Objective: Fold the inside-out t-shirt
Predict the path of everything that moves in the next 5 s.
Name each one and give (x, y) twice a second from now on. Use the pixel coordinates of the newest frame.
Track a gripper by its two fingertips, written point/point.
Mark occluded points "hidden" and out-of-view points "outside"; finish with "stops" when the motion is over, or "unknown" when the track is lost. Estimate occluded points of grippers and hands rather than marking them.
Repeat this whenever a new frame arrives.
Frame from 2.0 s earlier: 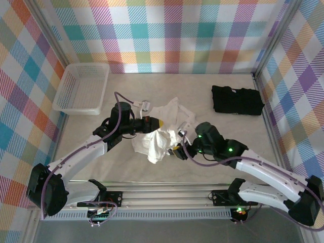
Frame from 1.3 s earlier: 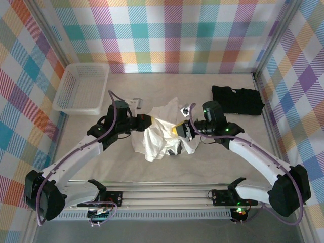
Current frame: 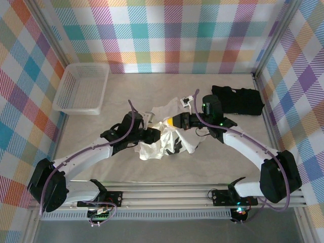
robot's left gripper: (155, 132)/(160, 134) (157, 130)/(162, 131) (162, 129)/(162, 129) (153, 126)/(153, 126) (159, 132)/(159, 132) (161, 134)/(161, 134) (159, 134)/(159, 134) (154, 132)/(158, 135) (156, 131)/(161, 136) (163, 133)/(166, 136) (157, 131)/(163, 135)
robot's right gripper: (169, 121)/(169, 121) (170, 122)/(170, 122) (173, 121)/(173, 121) (177, 119)/(177, 119) (181, 126)/(186, 125) (170, 141)/(173, 135) (170, 136)/(170, 136) (169, 134)/(169, 134) (170, 133)/(170, 132) (179, 124)/(179, 123) (177, 116)/(177, 116)

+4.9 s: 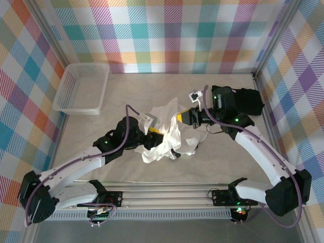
white t-shirt with robot print: (170, 130) (170, 130) (170, 130) (168, 131) (167, 131) (164, 131) (158, 131) (158, 131) (149, 109) (148, 120) (147, 130)
robot's left gripper: (159, 132)/(164, 136) (169, 133)/(172, 137) (171, 130)/(174, 132) (166, 126)/(166, 126) (138, 126)/(138, 126) (114, 121)/(114, 121) (104, 117)/(104, 117) (104, 112)/(104, 112) (75, 84)/(75, 84) (80, 106)/(80, 105) (90, 115)/(90, 115)
robot's right gripper: (177, 116)/(178, 116) (176, 116)/(176, 116) (176, 116)/(176, 116) (178, 117)/(178, 117) (171, 123)/(175, 121) (178, 127)/(185, 123) (182, 126)/(192, 124) (189, 118)/(189, 118) (221, 87)/(222, 87) (196, 146)/(200, 146) (190, 147)/(199, 148)

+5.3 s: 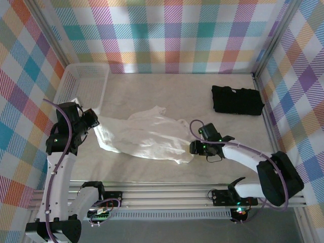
white t-shirt with robot print: (146, 137) (146, 136) (145, 136) (145, 135) (145, 134) (145, 134) (145, 134) (145, 134) (145, 134) (145, 134) (151, 105)
robot's left gripper: (92, 114)/(93, 114) (93, 113)/(93, 113) (93, 113)/(93, 113) (93, 111)/(93, 111) (92, 109)/(92, 109) (93, 109)/(93, 109) (93, 109)/(93, 109) (94, 109)/(94, 109) (94, 109)/(94, 109) (94, 109)/(94, 109) (67, 78)/(67, 78)
robot's right gripper: (192, 149)/(200, 150) (193, 148)/(195, 148) (191, 137)/(191, 137) (199, 122)/(199, 122) (182, 126)/(183, 126) (185, 126)/(190, 126) (186, 129)/(190, 128) (185, 131)/(189, 130) (183, 128)/(187, 126) (185, 127)/(186, 127) (235, 75)/(236, 75)

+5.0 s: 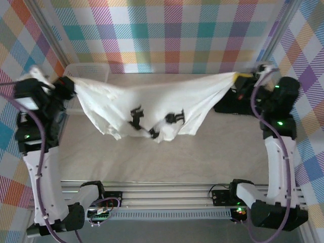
white t-shirt with robot print: (151, 105) (150, 84) (149, 62) (145, 61) (142, 91) (151, 112) (158, 115) (155, 118) (154, 117) stops
robot's left gripper: (68, 79)/(69, 79) (47, 62)/(47, 62) (78, 40)/(78, 40) (28, 15)/(28, 15) outside (81, 26)/(81, 26) (105, 58)/(114, 53) (157, 105)/(166, 106) (192, 139)/(197, 149) (188, 143)/(188, 143) (179, 139)/(179, 139)
robot's right gripper: (234, 75)/(234, 75) (253, 67)/(254, 67) (225, 48)/(225, 48) (250, 22)/(251, 22) (269, 42)/(270, 42) (233, 40)/(234, 40) (205, 60)/(211, 60) (210, 114)/(219, 116) (214, 134)/(222, 137) (208, 129)/(209, 130) (194, 120)/(199, 121)

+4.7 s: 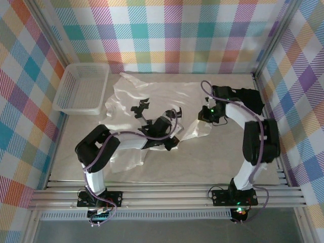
robot's left gripper: (178, 141)/(178, 141) (179, 140)/(179, 140) (179, 141)/(179, 141) (179, 141)/(179, 141) (179, 141)/(179, 141) (180, 141)/(180, 141) (180, 141)/(180, 141) (180, 141)/(180, 141) (180, 141)/(180, 141) (183, 141)/(183, 141) (144, 129)/(151, 129)
robot's right gripper: (199, 119)/(200, 119) (194, 126)/(202, 126) (199, 128)/(203, 128) (200, 128)/(207, 127) (201, 131)/(207, 130) (209, 128)/(214, 127) (201, 129)/(207, 128) (203, 130)/(208, 130) (202, 132)/(205, 132) (207, 127)/(207, 127) (212, 119)/(213, 119)

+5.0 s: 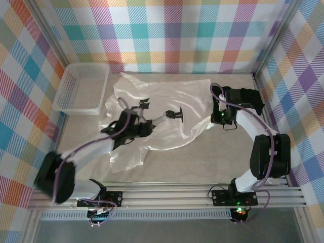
white t-shirt with robot print: (153, 116) (153, 116) (153, 116) (151, 117) (152, 97) (149, 112) (158, 97) (153, 67) (137, 111) (162, 125) (161, 120)
robot's left gripper: (145, 129)/(152, 128) (110, 165)/(120, 160) (110, 171)/(118, 167) (113, 166)/(113, 166) (91, 84)/(91, 84) (35, 42)/(35, 42) (87, 36)/(87, 36) (69, 27)/(69, 27) outside (86, 33)/(86, 33) (125, 69)/(131, 67)
robot's right gripper: (212, 119)/(213, 119) (209, 119)/(210, 119) (210, 118)/(210, 118) (211, 117)/(211, 117) (231, 81)/(232, 81) (271, 65)/(271, 65) (237, 52)/(237, 52) (246, 49)/(247, 49) (281, 66)/(281, 66) (245, 58)/(246, 58) (207, 73)/(212, 74)

